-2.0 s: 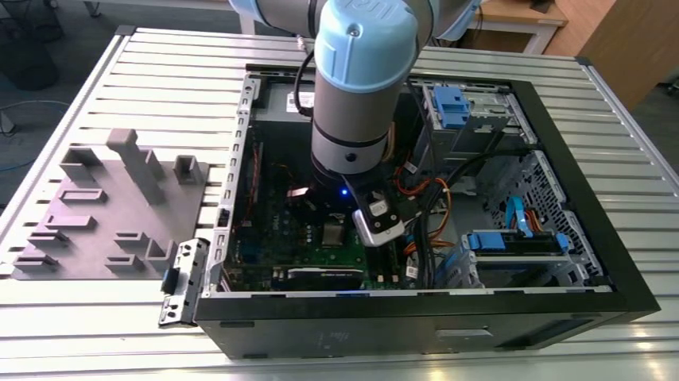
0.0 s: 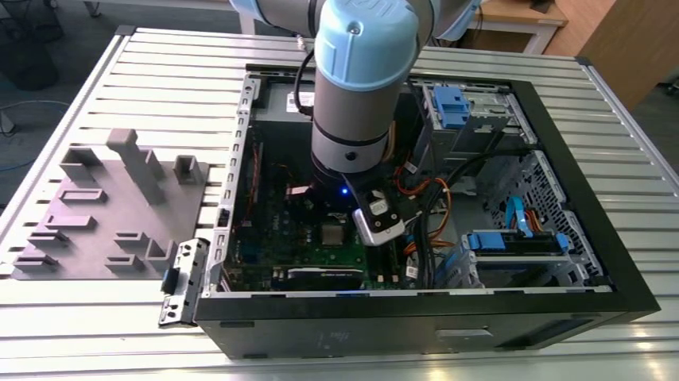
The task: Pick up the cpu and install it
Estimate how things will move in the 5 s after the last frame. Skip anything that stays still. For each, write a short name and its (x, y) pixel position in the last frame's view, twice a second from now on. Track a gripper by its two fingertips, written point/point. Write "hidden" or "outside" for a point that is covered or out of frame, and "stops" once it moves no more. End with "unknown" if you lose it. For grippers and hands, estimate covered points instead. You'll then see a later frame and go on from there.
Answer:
gripper: (353, 240)/(323, 239) (353, 238)/(324, 237) (353, 238)/(324, 237) (350, 238)/(326, 237) (343, 238)/(333, 238) (338, 238)/(338, 238) stops

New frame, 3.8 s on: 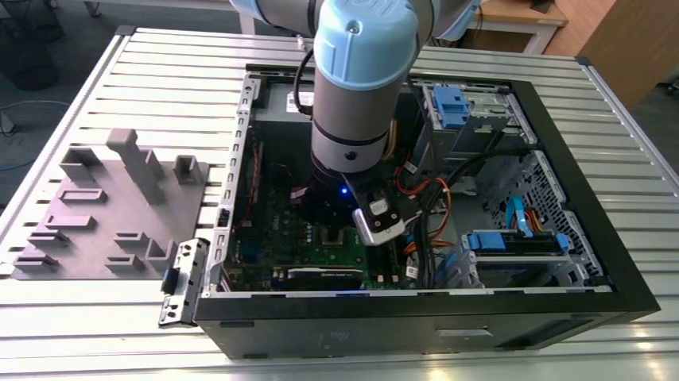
gripper: (338, 240)/(338, 240) (338, 240)/(338, 240) (338, 240)/(338, 240) (338, 239)/(338, 239) (339, 237)/(338, 237) (339, 232)/(339, 232) (340, 227)/(339, 227) stops

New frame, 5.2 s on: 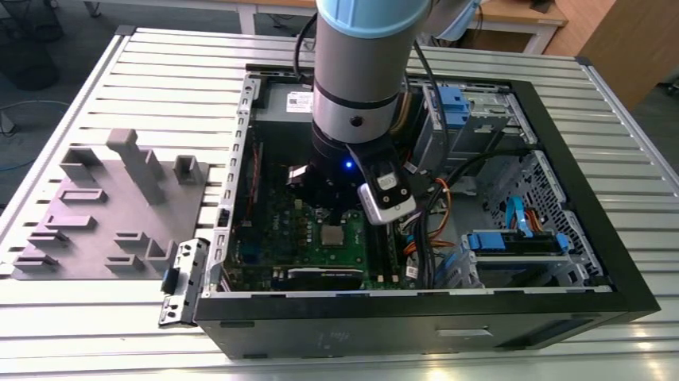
gripper: (340, 225)/(339, 225) (342, 225)/(342, 225) (347, 225)/(347, 225) (349, 225)/(349, 225) (349, 225)/(349, 225) (350, 225)/(349, 225) (353, 224)/(353, 224) (354, 225)/(354, 225) (355, 226)/(355, 226) (357, 225)/(357, 225) (361, 224)/(360, 224)

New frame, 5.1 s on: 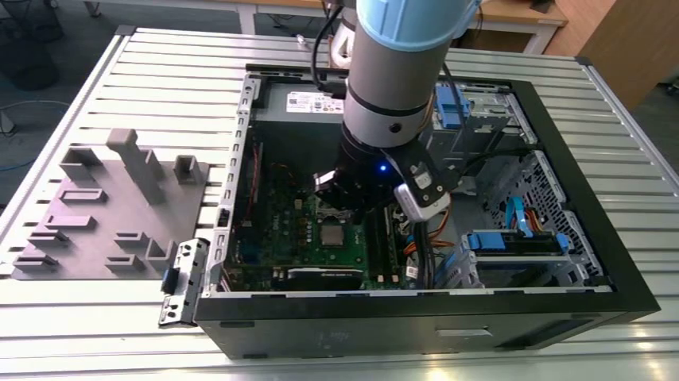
gripper: (361, 223)/(361, 223) (362, 221)/(362, 221) (363, 218)/(362, 218) (363, 214)/(362, 214) (363, 213)/(363, 213) (363, 214)/(363, 214) (363, 214)/(363, 214) (363, 214)/(362, 214) (363, 212)/(362, 212) stops

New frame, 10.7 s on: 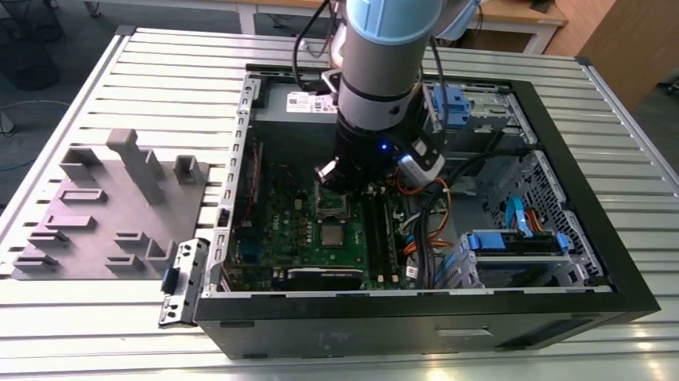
gripper: (357, 202)/(357, 202) (358, 202)/(357, 202) (358, 205)/(358, 205) (359, 209)/(358, 209) (359, 213)/(359, 213) (359, 216)/(359, 216) (359, 219)/(359, 219) (360, 222)/(359, 222) (360, 225)/(360, 225) (362, 227)/(362, 227) (366, 228)/(365, 228)

